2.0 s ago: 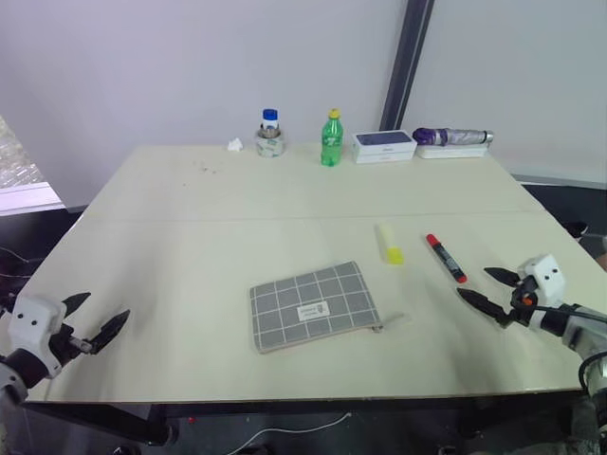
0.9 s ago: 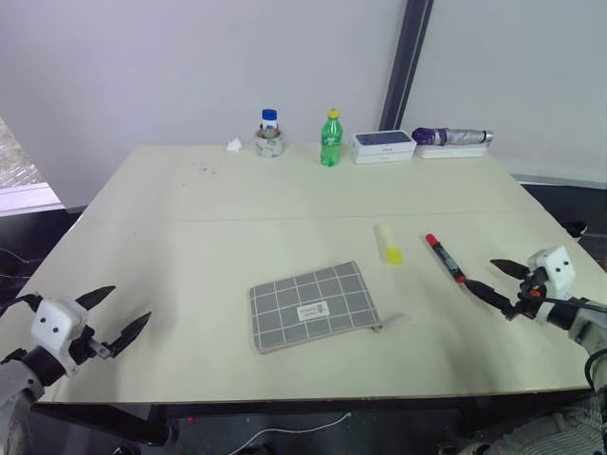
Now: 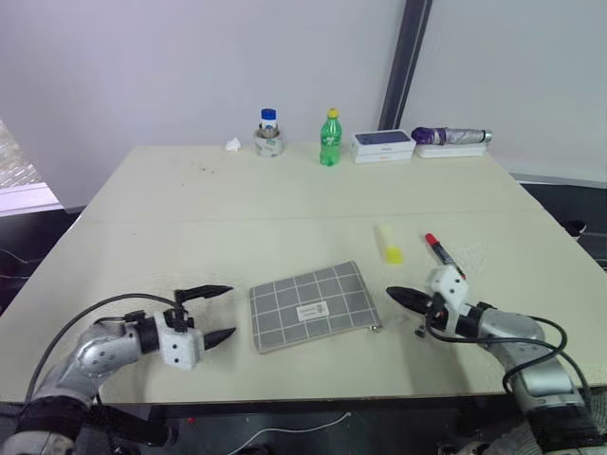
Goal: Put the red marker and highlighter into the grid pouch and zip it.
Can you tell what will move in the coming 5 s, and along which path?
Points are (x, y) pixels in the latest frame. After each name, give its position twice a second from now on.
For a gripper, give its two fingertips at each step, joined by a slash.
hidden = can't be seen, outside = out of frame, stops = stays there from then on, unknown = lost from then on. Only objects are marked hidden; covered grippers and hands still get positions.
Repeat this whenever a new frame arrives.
grey grid pouch: (314, 306) (314, 306) (319, 304) (303, 311) (303, 311) (303, 303) (279, 286) (280, 280) (283, 278) (292, 274) (286, 278)
left gripper: (233, 288)/(236, 328) (257, 289)/(257, 330) (266, 288)/(265, 328) (279, 292)/(271, 329) (280, 293)/(272, 329) (277, 316)/(275, 320) (259, 301)/(259, 306) (261, 296)/(261, 301) (264, 294)/(263, 298) (272, 284)/(272, 289) (265, 292)/(265, 296)
right gripper: (386, 288)/(386, 291) (378, 294)/(377, 297) (372, 292)/(372, 295) (362, 300)/(362, 302) (362, 300)/(362, 302) (361, 297)/(361, 300) (385, 258)/(365, 285) (349, 276)/(331, 298) (327, 285)/(324, 289) (298, 311)/(296, 315) (294, 316)/(292, 320)

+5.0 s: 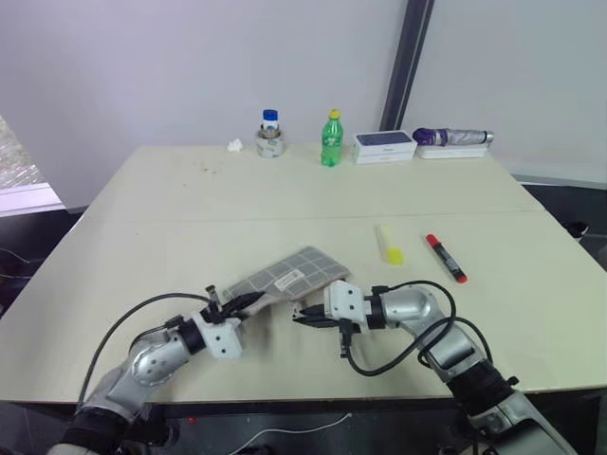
grey grid pouch: (286, 278) (294, 282) (295, 280) (288, 272) (246, 250) (258, 253) (267, 255) (270, 253) (273, 252) (278, 249) (287, 263)
yellow highlighter: (390, 244) (390, 244) (390, 244) (390, 244) (390, 244) (390, 244) (388, 242) (371, 245) (347, 252) (327, 256) (316, 276)
left gripper: (265, 292)/(265, 296) (274, 293)/(272, 298) (276, 291)/(274, 296) (266, 287)/(266, 292) (233, 264)/(234, 269) (243, 266)/(244, 271) (253, 267)/(253, 272) (256, 267)/(257, 272) (259, 266)/(259, 271) (263, 264)/(263, 269) (271, 275)/(270, 280)
right gripper: (294, 316)/(292, 320) (285, 323)/(282, 330) (284, 317)/(280, 324) (286, 294)/(289, 340) (363, 258)/(347, 289) (409, 241)/(380, 255) (396, 241)/(377, 253) (377, 247)/(367, 256) (357, 252)/(347, 264) (339, 256)/(329, 269) (324, 270)/(322, 286)

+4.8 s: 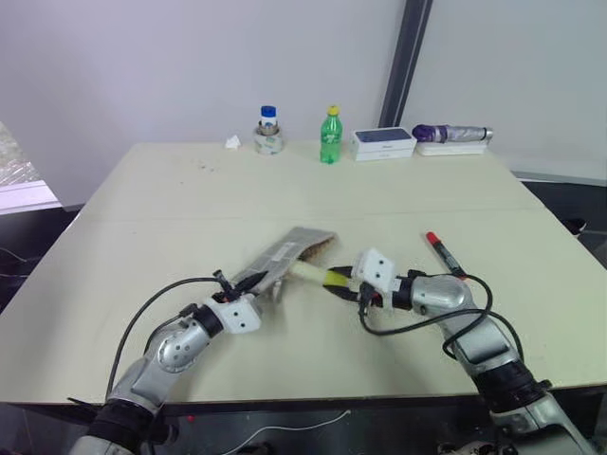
grey grid pouch: (284, 260) (292, 269) (296, 277) (296, 277) (285, 272) (283, 272) (284, 274) (287, 271) (289, 266) (293, 261) (294, 266)
yellow highlighter: (318, 274) (314, 279) (306, 282) hidden hidden hidden hidden hidden hidden hidden hidden
red marker: (446, 258) (446, 258) (446, 258) (446, 258) (446, 258) (446, 258) (447, 257) (414, 263) (372, 270) (331, 270) (319, 273)
left gripper: (268, 271)/(267, 276) (275, 282)/(274, 287) (281, 287)/(279, 292) (280, 283)/(277, 287) (263, 277)/(262, 282) (260, 281)/(259, 285) (262, 285)/(261, 290) (265, 280)/(264, 285) (269, 272)/(268, 277) (275, 262)/(274, 266) (277, 269)/(276, 273)
right gripper: (326, 269)/(322, 285) (322, 271)/(320, 287) (315, 273)/(313, 289) (313, 260)/(311, 296) (336, 253)/(334, 300) (428, 243)/(403, 262) (450, 249)/(437, 261) (418, 258)/(412, 270) (378, 266)/(374, 278) (337, 265)/(336, 277) (321, 268)/(320, 278)

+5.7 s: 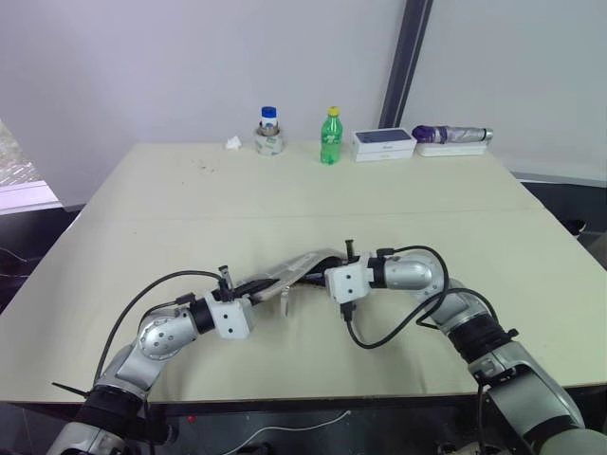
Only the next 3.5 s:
grey grid pouch: (295, 274) (302, 272) (309, 264) (316, 260) (315, 260) (303, 271) (292, 272) (284, 279)
left gripper: (280, 279)/(278, 283) (281, 280)/(280, 285) (291, 272)/(291, 277) (298, 270)/(298, 274) (299, 268)/(298, 273) (287, 287)/(285, 292) (256, 275)/(263, 295) (156, 274)/(186, 296)
right gripper: (299, 271)/(298, 281) (329, 245)/(322, 285) (320, 294)/(309, 334) (313, 290)/(291, 322) (298, 294)/(292, 303) (350, 263)/(349, 267) (369, 251)/(359, 267) (420, 253)/(402, 278)

